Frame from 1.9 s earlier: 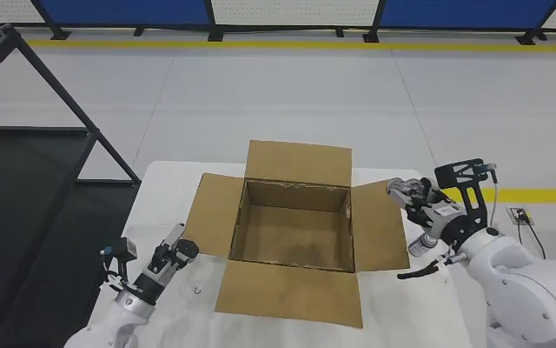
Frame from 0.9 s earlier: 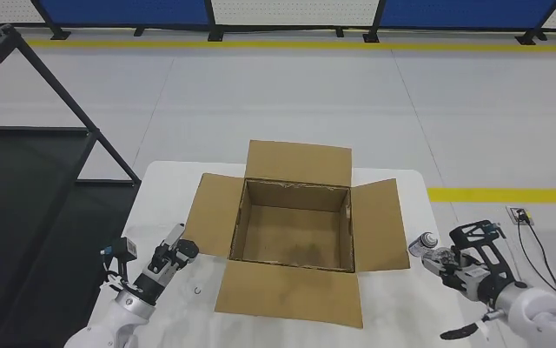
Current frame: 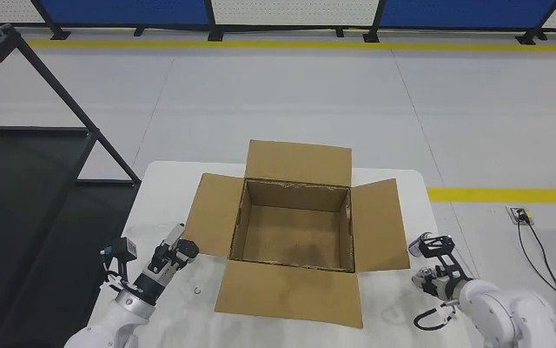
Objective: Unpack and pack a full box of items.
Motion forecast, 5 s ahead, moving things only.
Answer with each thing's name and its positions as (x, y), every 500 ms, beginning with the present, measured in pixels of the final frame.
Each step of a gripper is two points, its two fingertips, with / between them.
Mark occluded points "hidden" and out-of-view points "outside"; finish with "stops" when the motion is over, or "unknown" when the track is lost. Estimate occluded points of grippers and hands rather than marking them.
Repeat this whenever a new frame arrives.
robot's right gripper: (416, 278)/(436, 274) (413, 275)/(434, 271) (410, 274)/(458, 267) (409, 276)/(451, 259) (377, 266)/(402, 253) (372, 258)/(372, 258) (357, 246)/(358, 246) (373, 241)/(375, 240) (412, 280)/(457, 259) (408, 281)/(455, 256) (409, 282)/(452, 262)

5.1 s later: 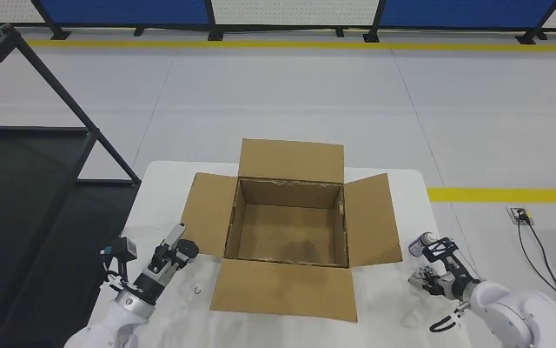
cylindrical metal part: (423, 276) (434, 261) (420, 231) hidden hidden hidden hidden hidden hidden hidden (278, 224)
robot's right gripper: (409, 282)/(449, 263) (421, 266)/(439, 257) (418, 228)/(443, 216) (322, 221)/(343, 203) (276, 215)/(295, 199) (278, 217)/(297, 203) (264, 217)/(280, 206) (269, 222)/(286, 212) (255, 228)/(293, 204) (270, 221)/(318, 195) (394, 226)/(461, 226)

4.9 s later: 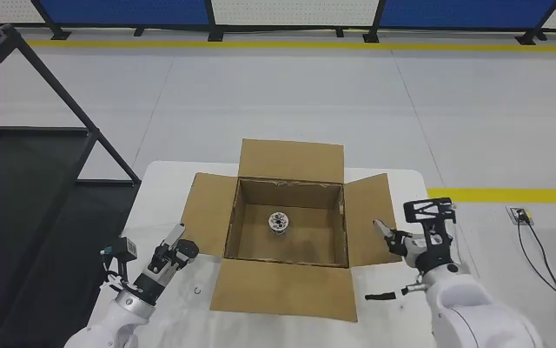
purple spray can: hidden (422, 244) (422, 244) (424, 242) (424, 223) (400, 201) hidden hidden hidden (302, 220) (302, 220)
robot's right gripper: (370, 223)/(436, 214) (429, 249)/(488, 263) (407, 242)/(459, 253) (412, 236)/(439, 242) (428, 216)/(444, 221) (338, 196)/(357, 191) (283, 207)/(296, 198) (292, 216)/(303, 209) (290, 218)/(308, 209) (284, 223)/(319, 205) (284, 226)/(336, 201)

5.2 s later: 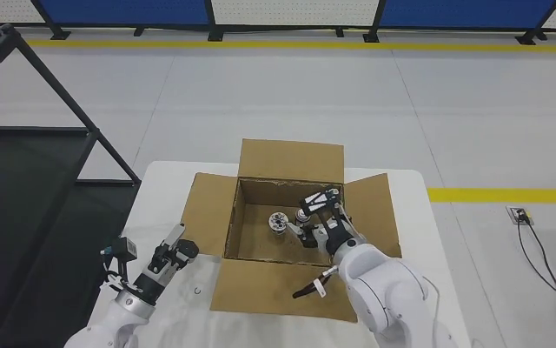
robot's left gripper: (191, 244)/(180, 224) (191, 244)/(180, 224) (180, 242)/(163, 223) (169, 238)/(145, 217) (203, 232)/(189, 213) (233, 231)/(233, 213) (250, 231)/(257, 209) (257, 233)/(265, 210) (260, 234)/(269, 209) (260, 229)/(266, 206) (232, 231)/(221, 217)
robot's right gripper: (284, 226)/(336, 201) (329, 197)/(374, 190) (370, 190)/(400, 194) (381, 192)/(407, 204) (368, 209)/(386, 210) (357, 218)/(361, 210) (321, 220)/(330, 214) (303, 221)/(319, 217) (298, 227)/(318, 218) (301, 223)/(319, 211) (321, 218)/(332, 205)

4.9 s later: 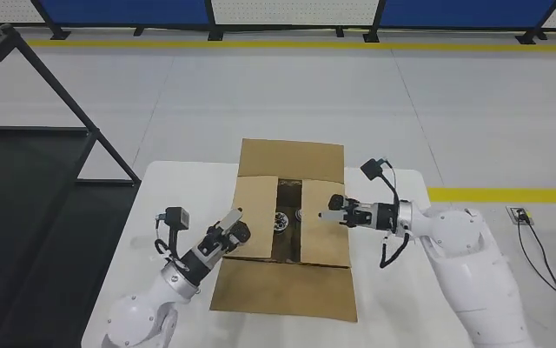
robot's left gripper: (244, 226)/(238, 209) (193, 274)/(164, 265) (217, 314)/(205, 303) (227, 296)/(205, 282) (223, 263)/(193, 245) (230, 242)/(213, 222) (241, 236)/(231, 216) (242, 229)/(232, 210) (249, 221)/(244, 200) (241, 212)/(230, 191) (179, 240)/(155, 218)
robot's right gripper: (320, 215)/(331, 204) (328, 191)/(340, 190) (332, 151)/(353, 163) (331, 143)/(346, 158) (340, 141)/(343, 152) (334, 157)/(336, 159) (326, 177)/(327, 182) (318, 175)/(322, 199) (315, 169)/(317, 203) (316, 184)/(316, 211) (316, 190)/(316, 205)

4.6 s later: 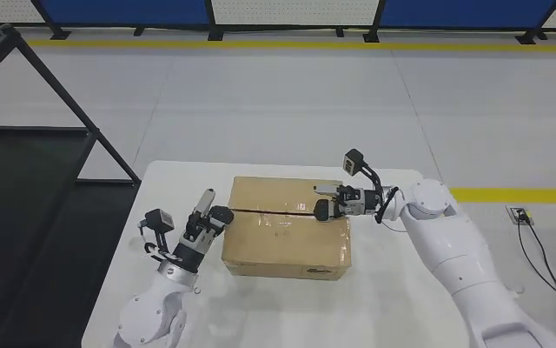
robot's left gripper: (226, 210)/(209, 190) (183, 245)/(160, 223) (201, 248)/(184, 223) (204, 236)/(185, 208) (195, 225)/(170, 199) (185, 207)/(155, 182) (187, 197)/(155, 170) (177, 207)/(145, 178) (172, 199)/(136, 170) (166, 182)/(119, 155) (173, 167)/(125, 139)
robot's right gripper: (316, 186)/(316, 211) (315, 192)/(315, 207) (318, 196)/(316, 212) (318, 198)/(316, 213) (317, 195)/(316, 212) (318, 192)/(317, 211) (321, 194)/(319, 213) (320, 196)/(318, 214) (320, 197)/(319, 216) (320, 198)/(319, 217) (328, 192)/(326, 213)

